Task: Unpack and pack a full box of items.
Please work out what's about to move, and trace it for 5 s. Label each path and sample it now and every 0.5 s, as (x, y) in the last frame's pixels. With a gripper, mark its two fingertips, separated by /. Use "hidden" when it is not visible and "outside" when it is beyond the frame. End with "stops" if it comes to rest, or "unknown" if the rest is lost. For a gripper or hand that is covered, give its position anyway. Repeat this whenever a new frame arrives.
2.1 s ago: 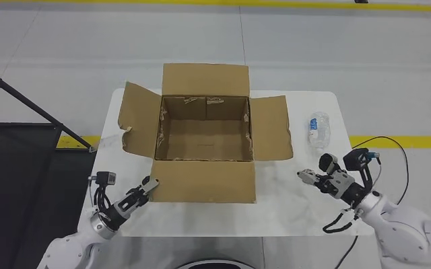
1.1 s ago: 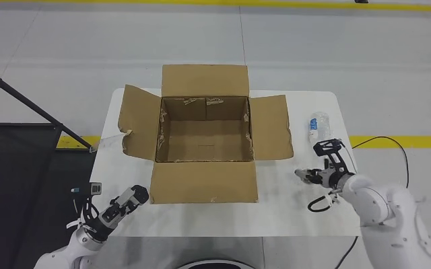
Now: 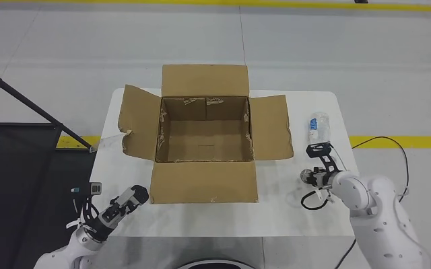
round metal flange: (308, 176) (303, 155) (298, 134) (280, 132) (224, 124) (192, 125) hidden hidden hidden hidden (205, 139)
robot's left gripper: (144, 189)/(130, 190) (144, 189)/(130, 190) (144, 189)/(130, 190) (144, 189)/(130, 190) (137, 188)/(120, 190) (129, 194)/(107, 197) stops
robot's right gripper: (300, 175)/(316, 172) (305, 170)/(311, 169) (295, 133)/(302, 130) (284, 132)/(287, 124) (219, 125)/(225, 119) (188, 128)/(193, 123) (188, 129)/(194, 124) (198, 136)/(203, 132) (197, 142)/(208, 134) (178, 138)/(210, 116) (227, 128)/(272, 113)

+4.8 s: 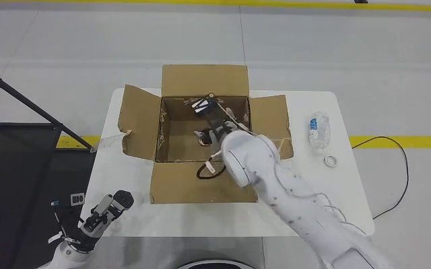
clear plastic bottle: (319, 132) (319, 132) (319, 132) (321, 125) (322, 117) (308, 100) (246, 89) (211, 121) (216, 133) stops
robot's right gripper: (193, 134)/(231, 112) (287, 126)/(335, 129) (318, 130)/(354, 145) (312, 124)/(343, 137) (319, 127)/(326, 129) (315, 92)/(321, 93) (234, 84)/(240, 82) (209, 119)/(213, 116) (213, 133)/(216, 130) (202, 139)/(224, 122) (217, 128)/(255, 105)

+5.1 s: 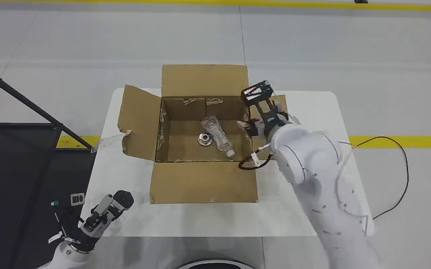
small silver ring: hidden (330, 161) (330, 161) (330, 161) (330, 153) (331, 139) (284, 108) hidden hidden hidden hidden
robot's left gripper: (129, 194)/(107, 197) (129, 194)/(107, 197) (129, 194)/(107, 197) (129, 194)/(107, 197) (129, 194)/(107, 197) (129, 194)/(107, 197) (129, 194)/(107, 197) (129, 194)/(107, 197) (129, 194)/(107, 197) (129, 194)/(107, 197) (120, 178)/(97, 184)
robot's right gripper: (235, 124)/(277, 105) (323, 138)/(365, 148) (330, 156)/(351, 162) (329, 159)/(344, 163) (333, 161)/(336, 161) (338, 143)/(339, 143) (307, 98)/(308, 98) (212, 112)/(212, 111) (194, 136)/(194, 135) (186, 146)/(195, 133) (171, 132)/(191, 111)

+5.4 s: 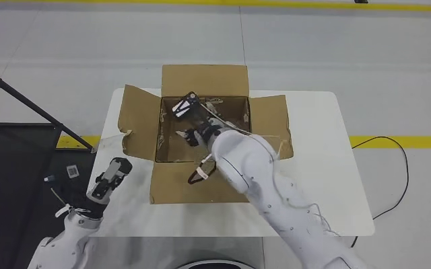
brown cardboard box: (205, 134) (205, 134) (209, 134) (210, 134) (210, 134) (207, 134) (204, 134) (204, 134) (204, 132) (204, 129) (204, 125)
robot's left gripper: (124, 160)/(115, 163) (134, 149)/(133, 150) (147, 147)/(154, 151) (157, 148)/(166, 146) (158, 148)/(166, 144) (135, 153)/(135, 151) (145, 199)/(139, 190) (165, 205)/(155, 198) (166, 194)/(152, 194) (165, 171)/(156, 173) (169, 153)/(162, 148)
robot's right gripper: (176, 135)/(212, 106) (184, 138)/(223, 110) (231, 124)/(261, 107) (288, 114)/(301, 117) (277, 122)/(280, 120) (244, 124)/(249, 110) (216, 127)/(227, 112) (207, 134)/(222, 120) (208, 137)/(223, 121) (226, 106)/(239, 100) (243, 67)/(257, 79)

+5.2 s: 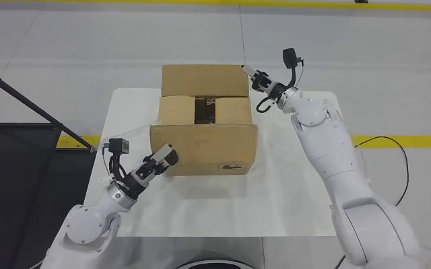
brown cardboard box: (204, 124) (204, 128) (203, 132) (203, 137) stops
robot's left gripper: (172, 152)/(168, 146) (173, 151)/(170, 145) (166, 150)/(163, 144) (171, 148)/(172, 143) (172, 146)/(176, 141) (167, 145)/(166, 142) (137, 147)/(124, 146) (122, 149)/(104, 148) (121, 154)/(104, 139) (127, 149)/(109, 127) (129, 139)/(112, 116)
robot's right gripper: (242, 66)/(256, 80) (239, 71)/(245, 83) (248, 73)/(244, 82) (245, 87)/(236, 96) (234, 97)/(229, 111) (231, 110)/(229, 123) stops

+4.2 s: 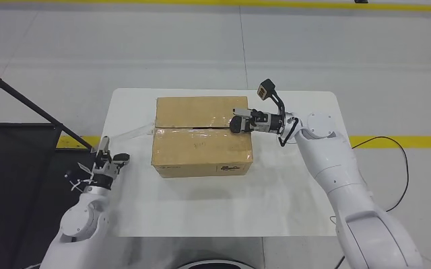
clear packing tape strip: (124, 137) (124, 137) (121, 134) (106, 124) (96, 110) (112, 99) (151, 104) (166, 111) (180, 118) (195, 125) (195, 126)
robot's left gripper: (124, 156)/(104, 137) (129, 144)/(112, 121) (122, 134)/(104, 112) (107, 119)/(83, 99) (109, 108)/(84, 89) (136, 105)/(120, 87) (160, 105)/(153, 87) (174, 106)/(172, 90) (183, 107)/(185, 90) (194, 107)/(199, 90) (180, 104)/(176, 86)
robot's right gripper: (234, 109)/(231, 125) (234, 109)/(231, 125) (234, 109)/(231, 125) (234, 109)/(231, 125) (234, 109)/(231, 125) (234, 109)/(231, 125) (234, 109)/(230, 123) (248, 112)/(236, 122) (264, 121)/(248, 127) (273, 125)/(254, 130) (256, 132)/(242, 139)

